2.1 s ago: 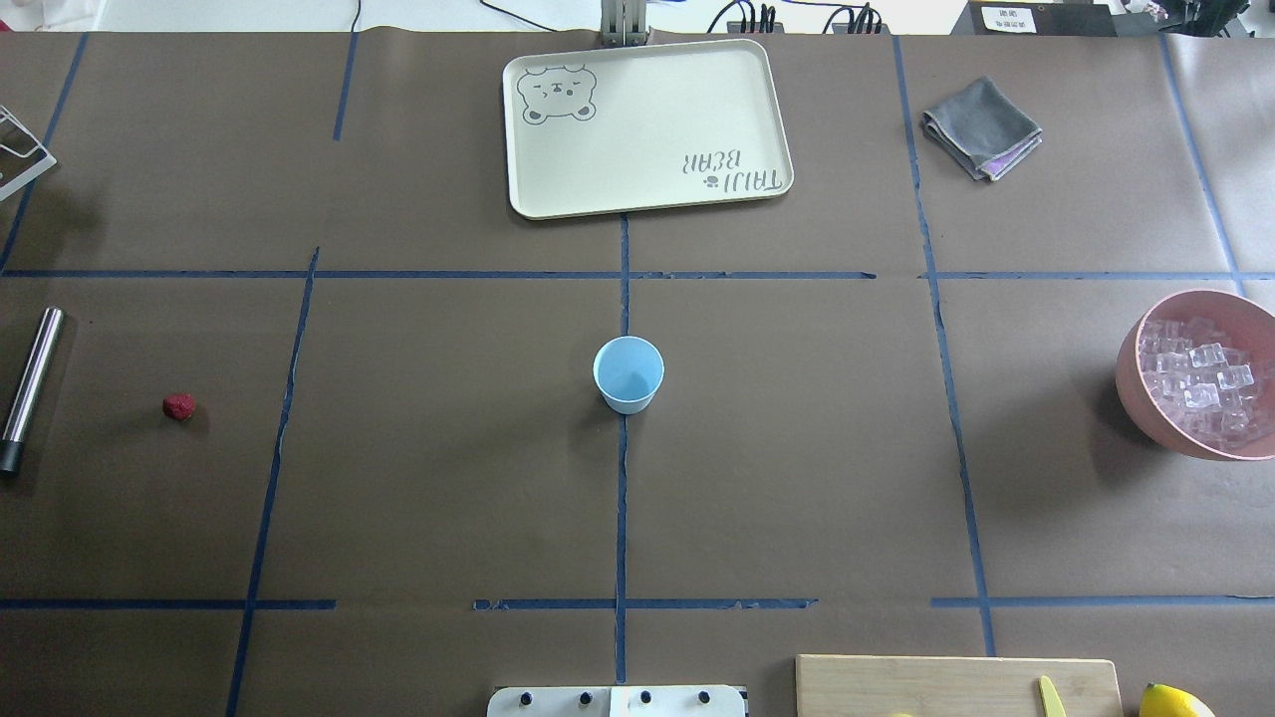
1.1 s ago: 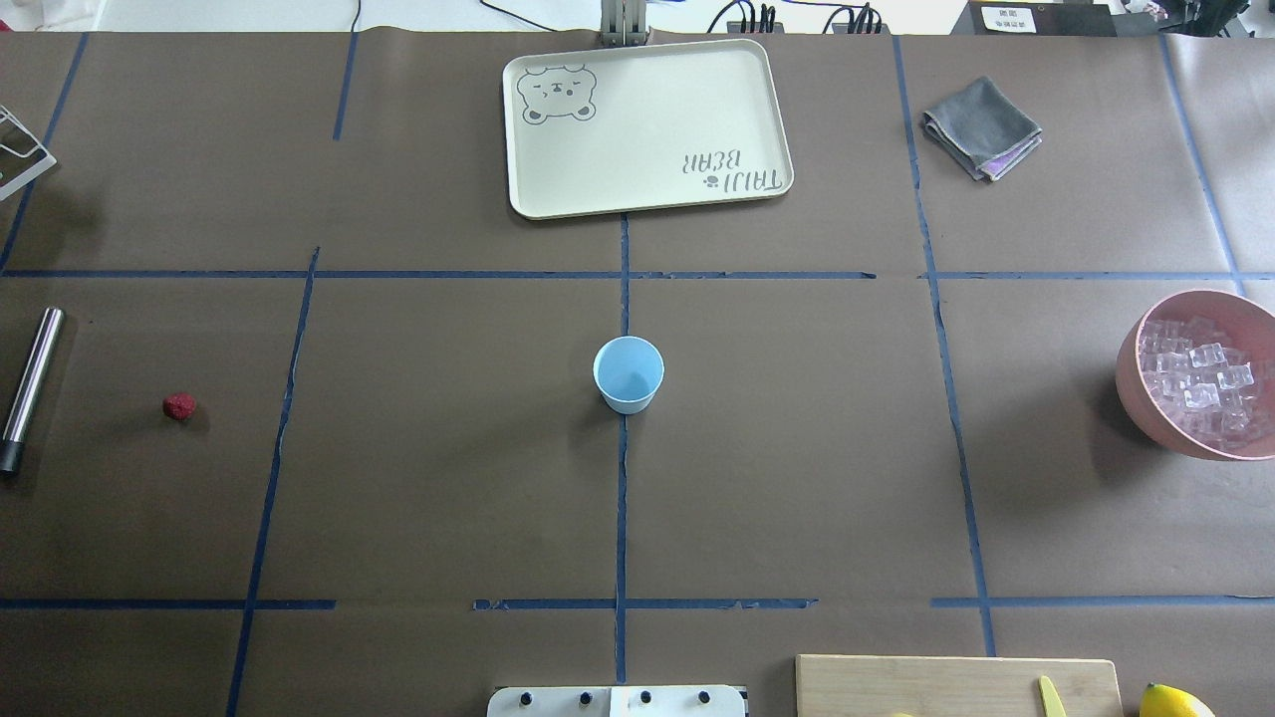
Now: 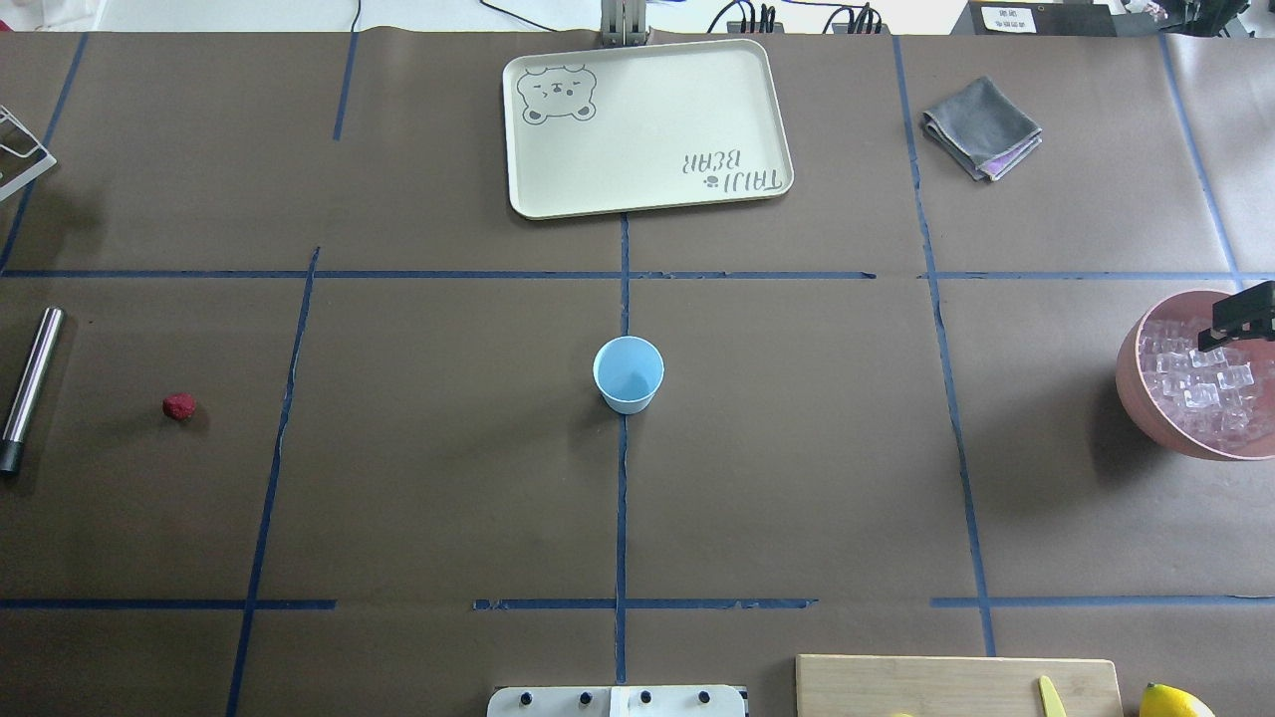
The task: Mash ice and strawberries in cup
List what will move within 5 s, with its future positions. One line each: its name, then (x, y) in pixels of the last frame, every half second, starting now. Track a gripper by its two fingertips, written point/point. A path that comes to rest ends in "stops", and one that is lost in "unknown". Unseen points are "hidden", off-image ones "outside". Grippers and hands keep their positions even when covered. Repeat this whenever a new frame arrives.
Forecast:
clear ice cube: (1199, 396) (1199, 396) (1197, 396) (1195, 395) (1175, 378) (1128, 335) (881, 335) hidden hidden hidden hidden
robot's right gripper: (1203, 344)/outside (1183, 373)/(1258, 393) (1169, 392)/(1239, 408) (1183, 400)/(1209, 406) (1176, 386)/(1196, 390) (1123, 341)/(1142, 346) (883, 327)/(901, 338) (674, 384)/(692, 395) (611, 397)/(628, 407) (616, 386)/(633, 395) (606, 382)/(644, 403)

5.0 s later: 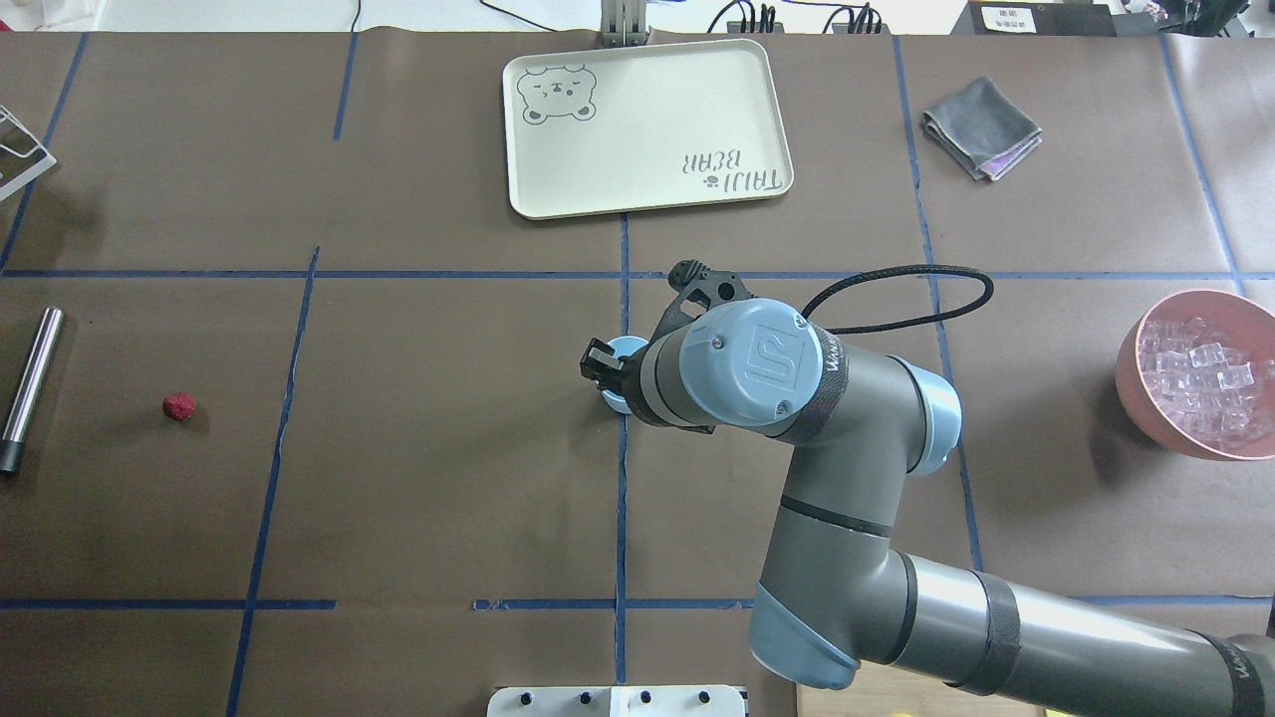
clear ice cube: (1233, 376) hidden hidden (1233, 376) (1233, 376) (1232, 378) (1230, 380) (1221, 383) (1194, 375) (1101, 341) (890, 306)
robot's right gripper: (605, 382)/(645, 404) (637, 327)/(709, 368) (895, 301)/(971, 321) (1128, 320)/(1207, 315) (1205, 354)/outside (1205, 369)/outside (1189, 386)/(1253, 367) (1200, 396)/(1237, 385) (1200, 386)/(1216, 381) (1123, 356)/(1139, 356) (875, 309)/(894, 316)

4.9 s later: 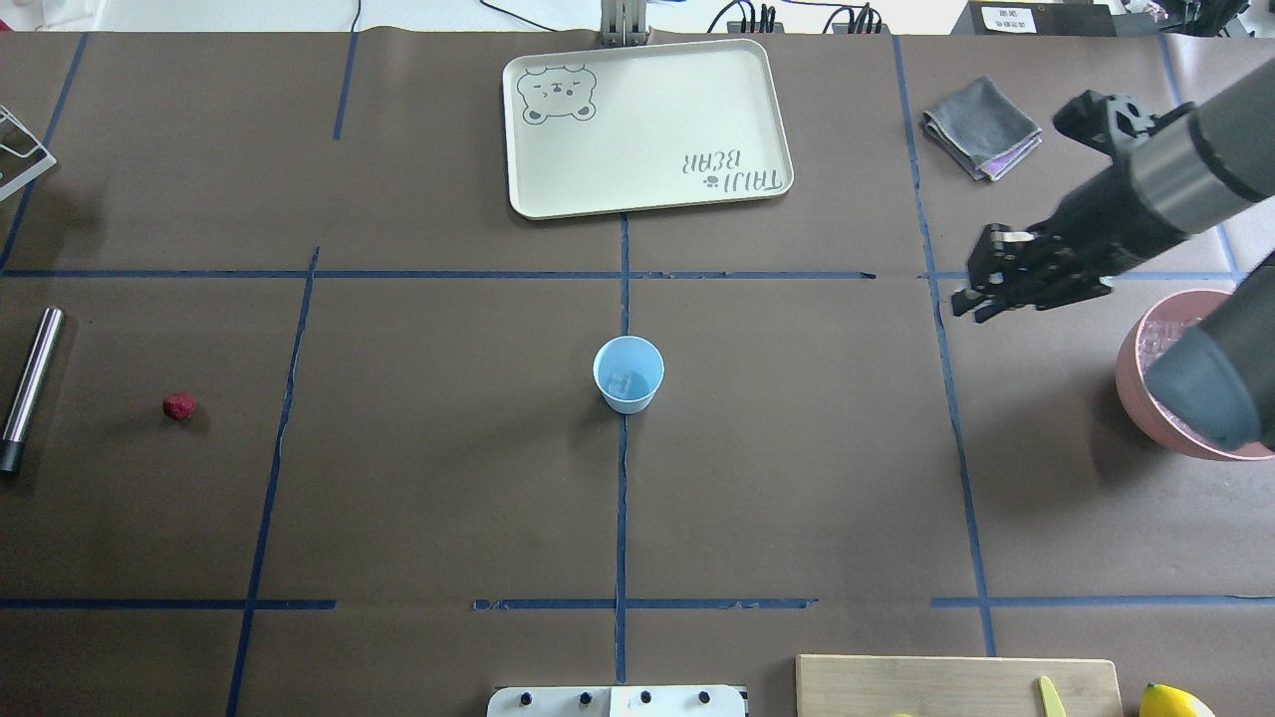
clear ice cube: (962, 297) (702, 325) (604, 320) (620, 343) (631, 367) (636, 379) stops
robot's right gripper: (949, 311)/(967, 317) (677, 328)/(696, 338) (589, 314)/(607, 324) (607, 328)/(624, 337) (610, 346)/(627, 356) (589, 342)/(644, 372) (723, 286)/(800, 328) (1001, 231)/(1080, 257) (1215, 238)/outside outside outside

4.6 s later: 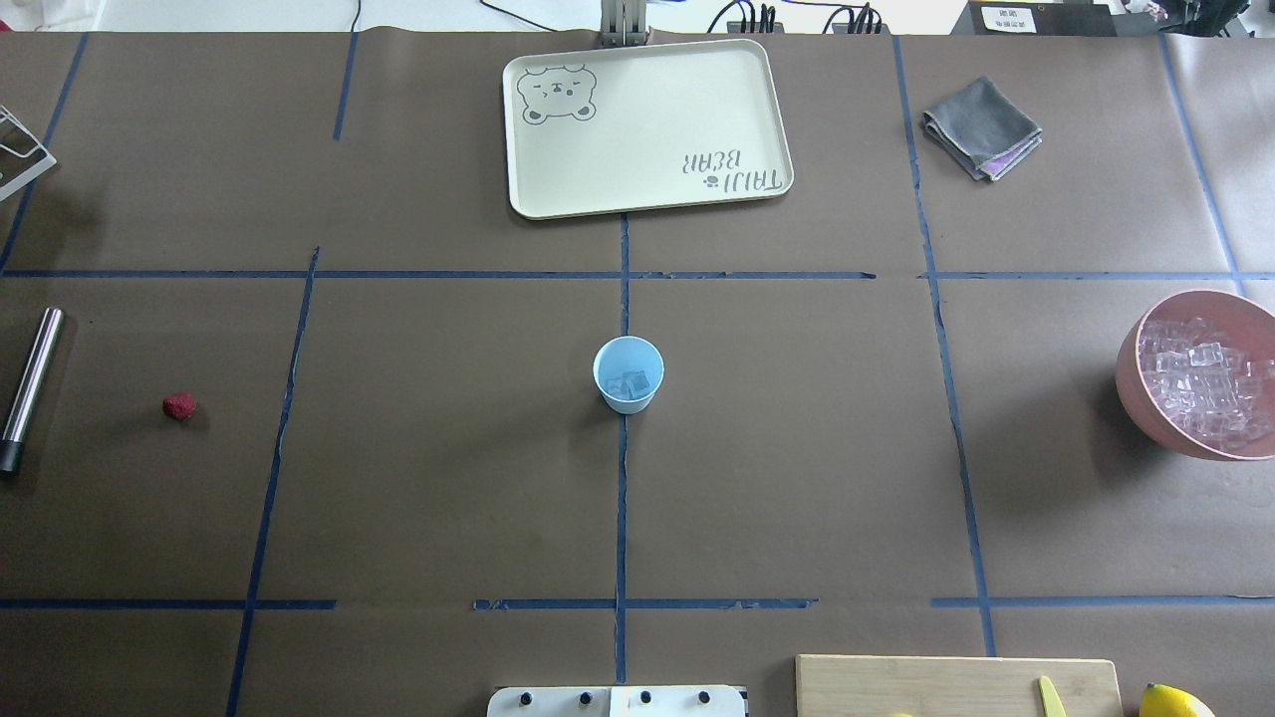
clear ice cube: (1205, 356) (1205, 356) (1205, 356) (1205, 356) (1205, 356) (1205, 356) (1205, 356) (1199, 352) (1118, 350) (961, 352) hidden
robot's right gripper: outside outside (1260, 289)/outside (1221, 334)/outside (1209, 353)/outside (1183, 360)/(1255, 354) (1179, 370)/(1244, 365) (1194, 368)/(1218, 366) (1174, 337)/(1193, 335) (1006, 330)/(1026, 334) (735, 379)/(755, 387)

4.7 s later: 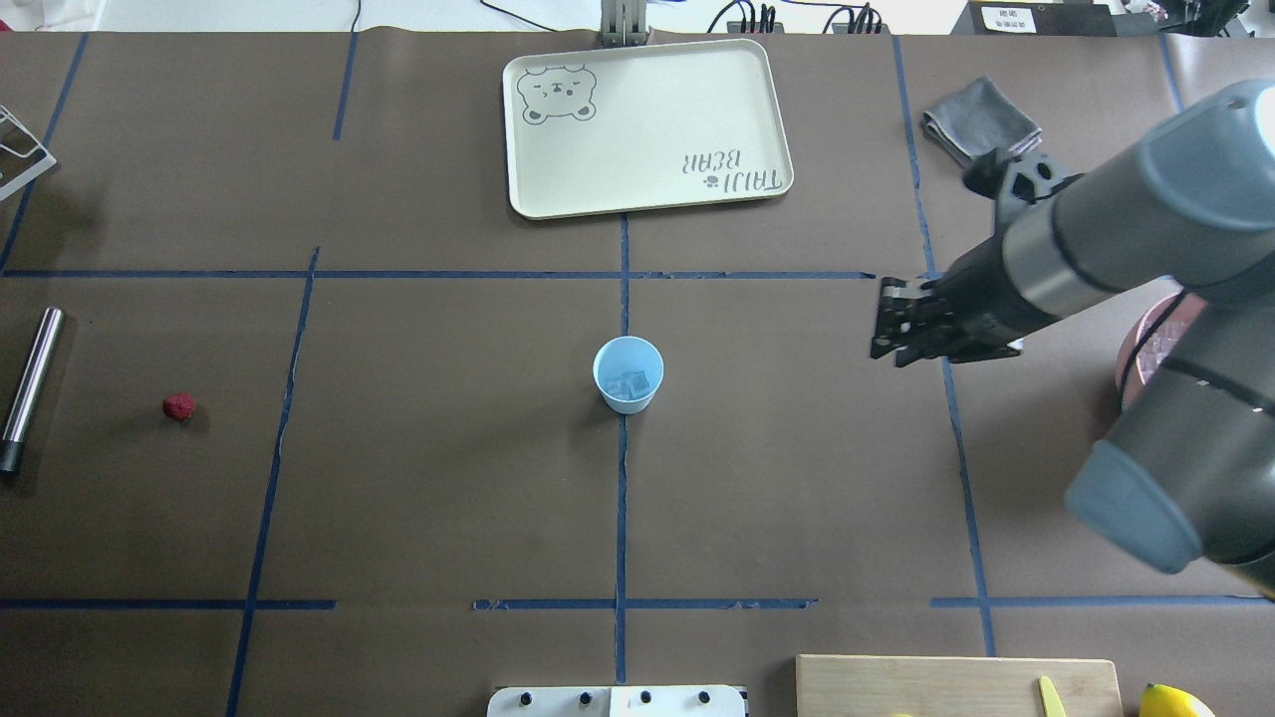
clear ice cube: (887, 353) hidden hidden hidden hidden hidden (628, 378) stops
robot's left gripper: outside outside outside outside outside outside outside/(33, 321) (68, 372)/(147, 371) (119, 390)/(196, 389) (133, 402)/(209, 402) (144, 408)/(219, 410)
robot's right gripper: (873, 350)/(893, 356) (655, 381)/(674, 390) (621, 372)/(639, 380) (606, 371)/(644, 388) (597, 341)/(672, 375) (697, 264)/(776, 302) (865, 210)/(950, 237) (971, 213)/(1059, 227) (986, 218)/(1073, 230) stops

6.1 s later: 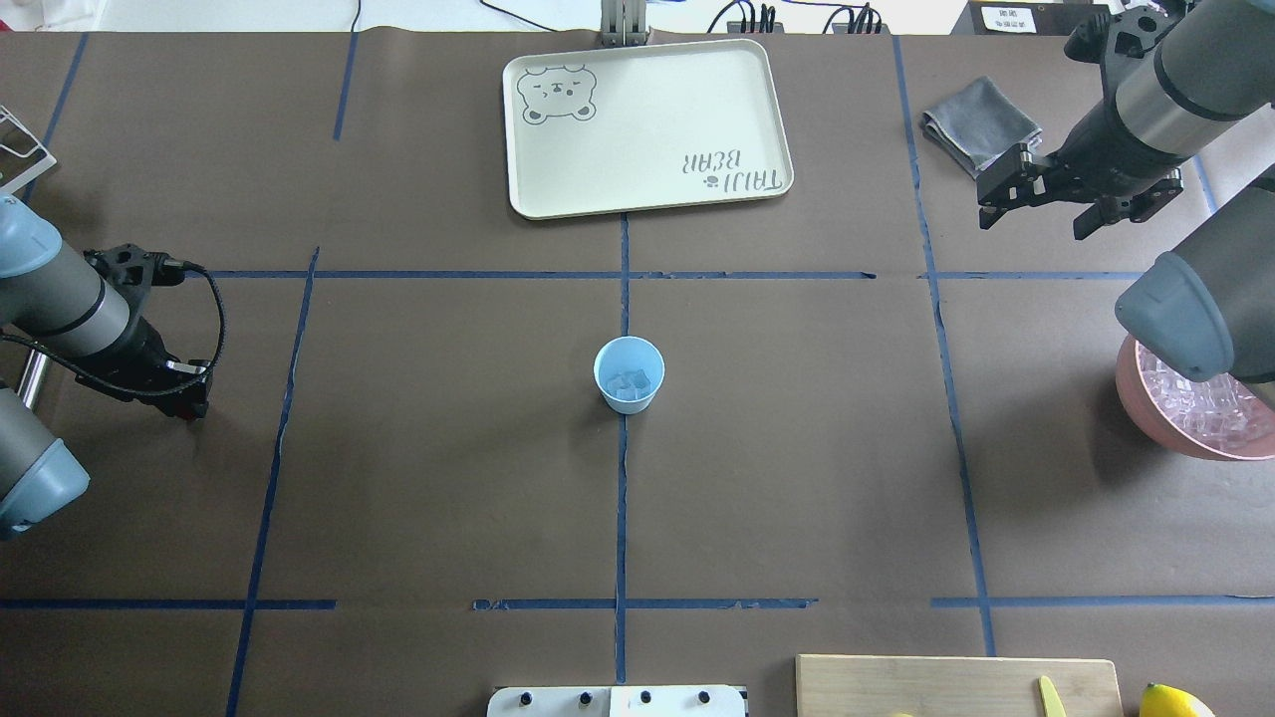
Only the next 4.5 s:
red strawberry: hidden hidden (368, 343) (533, 341) (594, 350) (623, 362) stops
robot's left gripper: (176, 413)/(206, 414) (203, 396)/(228, 397) (356, 335)/(382, 332) (544, 352)/(570, 345) (605, 363)/(631, 357) (607, 363)/(644, 355) (536, 324)/(600, 308) (287, 227)/(348, 223) (40, 211)/(99, 217) (3, 275)/(66, 272)
robot's right gripper: (983, 222)/(1070, 232) (982, 222)/(1068, 231) (992, 210)/(1079, 222) (1017, 201)/(1103, 210) (1035, 204)/(1122, 211) (1036, 204)/(1123, 211) (1042, 199)/(1129, 206) (1124, 177)/(1212, 180) (1196, 193)/outside (1205, 200)/outside

